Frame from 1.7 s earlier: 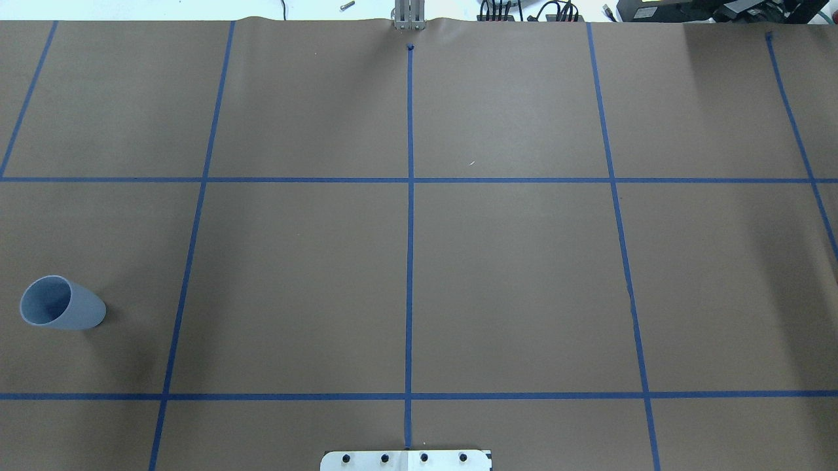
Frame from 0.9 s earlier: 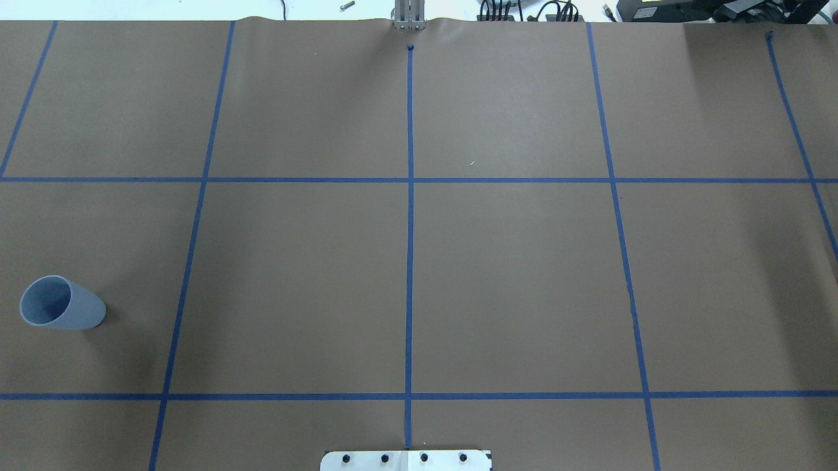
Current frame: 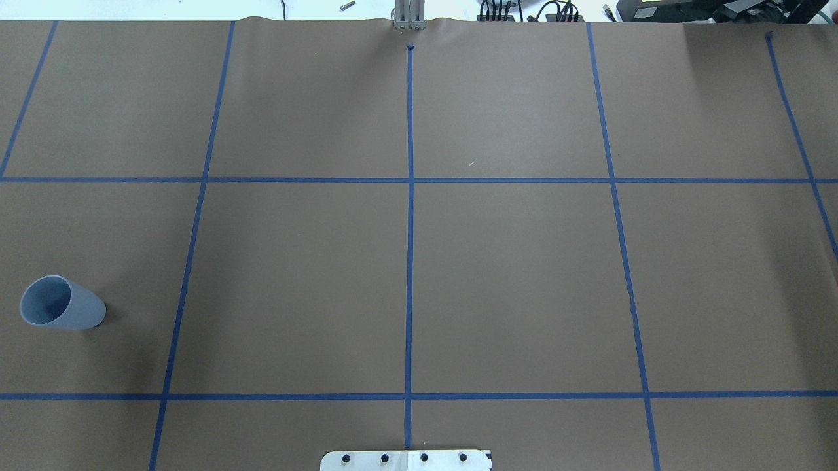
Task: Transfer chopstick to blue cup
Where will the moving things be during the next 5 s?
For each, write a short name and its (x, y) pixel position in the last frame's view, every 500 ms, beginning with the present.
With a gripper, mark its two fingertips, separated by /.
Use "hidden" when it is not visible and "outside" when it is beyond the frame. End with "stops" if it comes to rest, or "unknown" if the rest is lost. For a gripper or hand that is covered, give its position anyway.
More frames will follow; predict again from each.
blue cup: (62, 304) (62, 304) (62, 304) (62, 304) (62, 303) (91, 298) (185, 285) (287, 271) (389, 257) (412, 255) (412, 255)
robot's left gripper: outside outside outside/(2, 263) (0, 280)/(41, 292) (38, 296)/(50, 300) (66, 294)/(68, 294) (170, 239)/(172, 239) (332, 242)/(335, 242) (387, 252)/(389, 252) (390, 254)/(394, 254) (363, 229)/(409, 237)

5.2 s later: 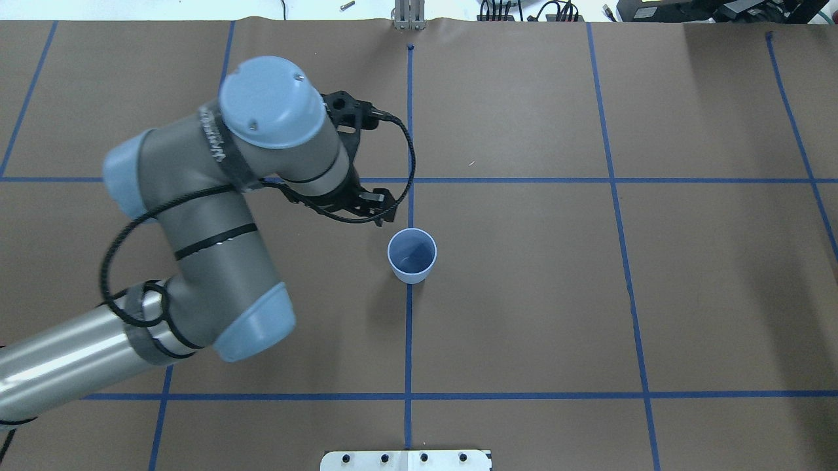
robot's left gripper: (328, 210)/(381, 221) (160, 159)/(206, 186) outside/(2, 168) outside outside outside outside outside outside outside outside

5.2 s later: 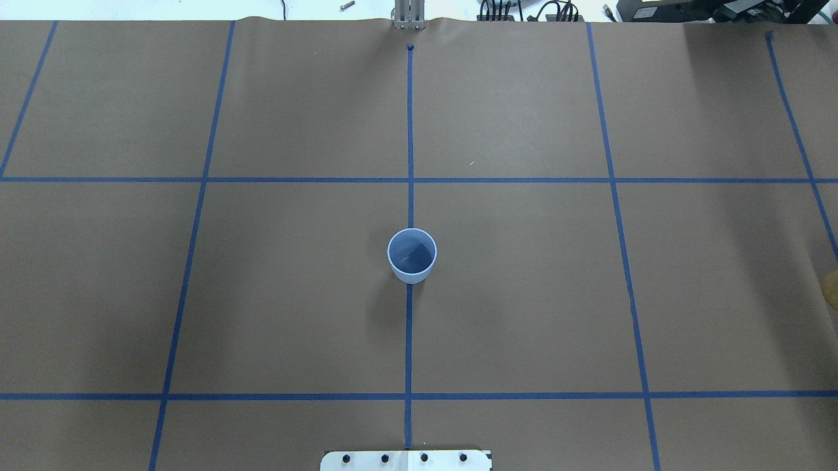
pink chopstick: hidden (778, 120) (592, 122) (495, 151) (467, 180) (448, 209) (430, 225) stops
robot's right gripper: outside outside (640, 59)/(645, 62) (527, 98)/(532, 102) (479, 138)/(484, 141) (467, 169)/(472, 172) (454, 185)/(459, 188) (429, 169)/(460, 190) (450, 103)/(508, 131) (604, 50)/(672, 58) (818, 77)/outside

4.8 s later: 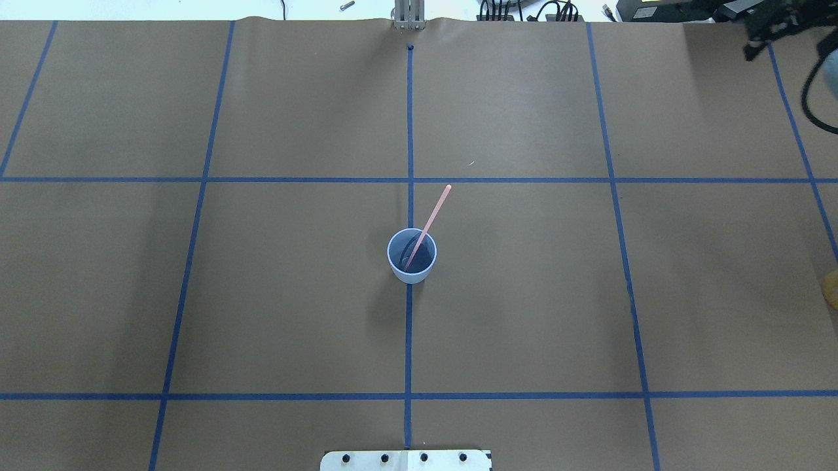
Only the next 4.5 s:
robot's right gripper: (744, 56)/(811, 53) outside outside outside outside outside outside outside outside outside

